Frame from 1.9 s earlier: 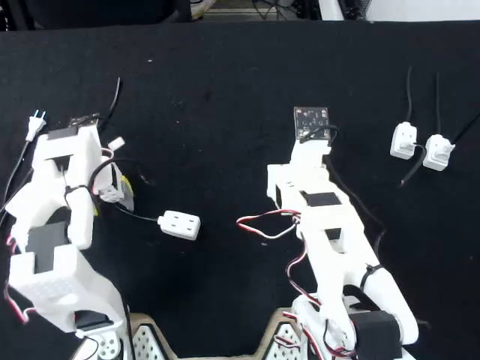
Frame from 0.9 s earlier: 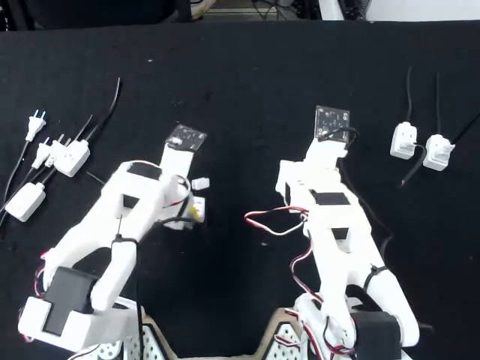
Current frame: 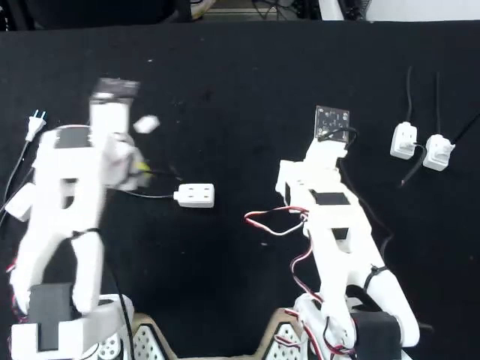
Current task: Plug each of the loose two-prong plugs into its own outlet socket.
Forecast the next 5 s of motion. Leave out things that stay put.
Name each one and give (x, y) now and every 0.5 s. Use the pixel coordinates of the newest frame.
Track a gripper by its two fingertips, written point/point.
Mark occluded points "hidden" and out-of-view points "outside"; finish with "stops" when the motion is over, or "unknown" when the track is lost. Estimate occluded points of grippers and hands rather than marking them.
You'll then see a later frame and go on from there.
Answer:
white two-prong plug with black cord: (35, 128) (35, 128) (35, 128) (35, 128) (25, 131) (16, 134) (11, 132) (27, 134) (96, 165) (160, 185) (200, 208)
left gripper: (143, 185)/(114, 185) (101, 184)/(78, 184) (60, 183)/(42, 182) (18, 182)/(6, 180) (11, 171)/(3, 169) (5, 160)/(1, 159) (3, 154)/(0, 151) outside (60, 179)/(57, 174) (123, 197)/(120, 192) (165, 218)/(163, 213)

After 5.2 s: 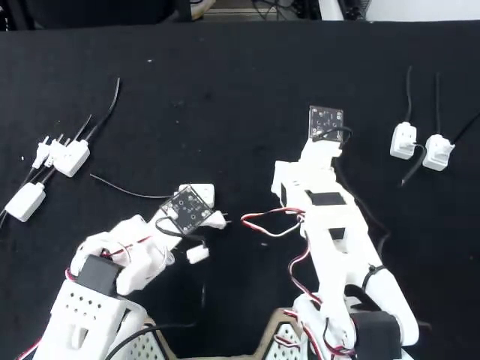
white two-prong plug with black cord: (212, 220) (233, 217) (243, 217) (243, 218) hidden hidden hidden hidden hidden hidden hidden
left gripper: (179, 229)/(176, 223) (201, 235)/(197, 230) (208, 255)/(194, 236) (180, 237)/(163, 222) (161, 224)/(141, 217) (152, 218)/(131, 215) stops
right gripper: (305, 186)/(317, 187) (305, 186)/(317, 187) (305, 186)/(317, 187) (305, 186)/(317, 187) (269, 202)/(283, 201) (239, 216)/(254, 214) (237, 213)/(254, 213) (234, 212)/(251, 213) (230, 217)/(248, 218) (230, 215)/(248, 219) (226, 222)/(246, 225)

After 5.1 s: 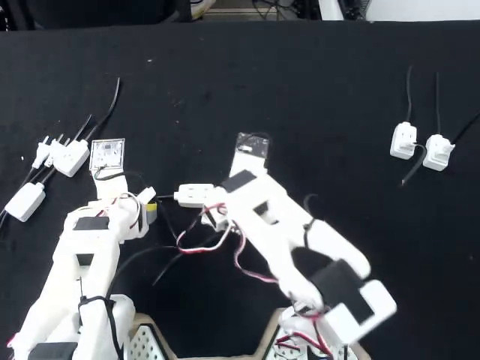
white two-prong plug with black cord: hidden (238, 216) (249, 203) (249, 203) (248, 204) (246, 204) (247, 203) (260, 194) (272, 184) (268, 178) (265, 171)
right gripper: (225, 223)/(245, 227) (233, 211)/(252, 214) (257, 195)/(277, 200) (246, 200)/(266, 203) (238, 203)/(257, 206) (237, 202)/(254, 207) (239, 199)/(253, 206) (252, 191)/(267, 195) (265, 182)/(281, 184) (265, 180)/(277, 175) (265, 177)/(274, 166)

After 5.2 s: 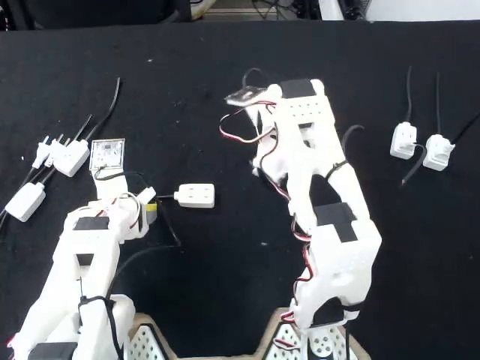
white two-prong plug with black cord: (263, 168) (266, 206) (271, 215) (277, 205) (283, 195) (281, 199) (278, 202) (273, 206) (261, 216) (256, 224) (256, 231)
right gripper: (265, 176)/(273, 163) (271, 200)/(282, 185) (275, 208)/(287, 194) (279, 206)/(289, 193) (282, 203)/(292, 192) (281, 201)/(294, 189) (280, 201)/(295, 188) (273, 208)/(288, 196) (260, 217)/(274, 205) (255, 229)/(265, 217) (255, 237)/(264, 225)

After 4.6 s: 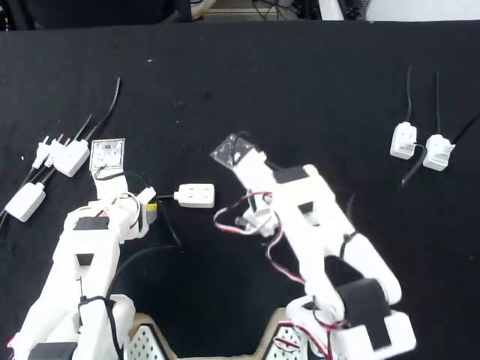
right gripper: (253, 232)/(263, 220) (255, 238)/(264, 226) (257, 238)/(265, 225) (258, 237)/(265, 225) (252, 238)/(258, 225) (251, 246)/(256, 232) (256, 242)/(262, 229) (255, 240)/(261, 227) (256, 238)/(263, 226) (259, 237)/(266, 224) (255, 233)/(263, 220)

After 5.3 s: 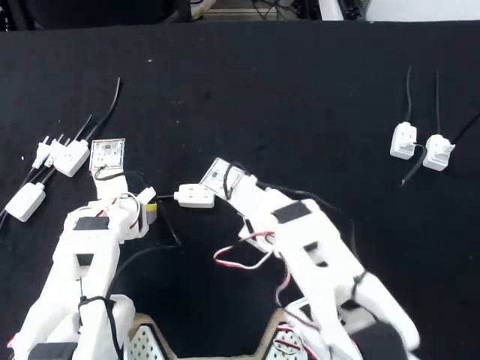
white two-prong plug with black cord: (257, 223) hidden (255, 221) (259, 212) (259, 214) hidden (256, 218) (262, 207) (265, 200) (265, 199) (267, 195)
right gripper: (253, 230)/(262, 218) (256, 235)/(264, 223) (253, 229)/(262, 217) (258, 220)/(267, 208) (257, 223)/(266, 211) (251, 229)/(260, 217) (253, 225)/(262, 213) (259, 215)/(269, 204) (263, 209)/(273, 198) (263, 207)/(273, 196) (264, 203)/(275, 193)

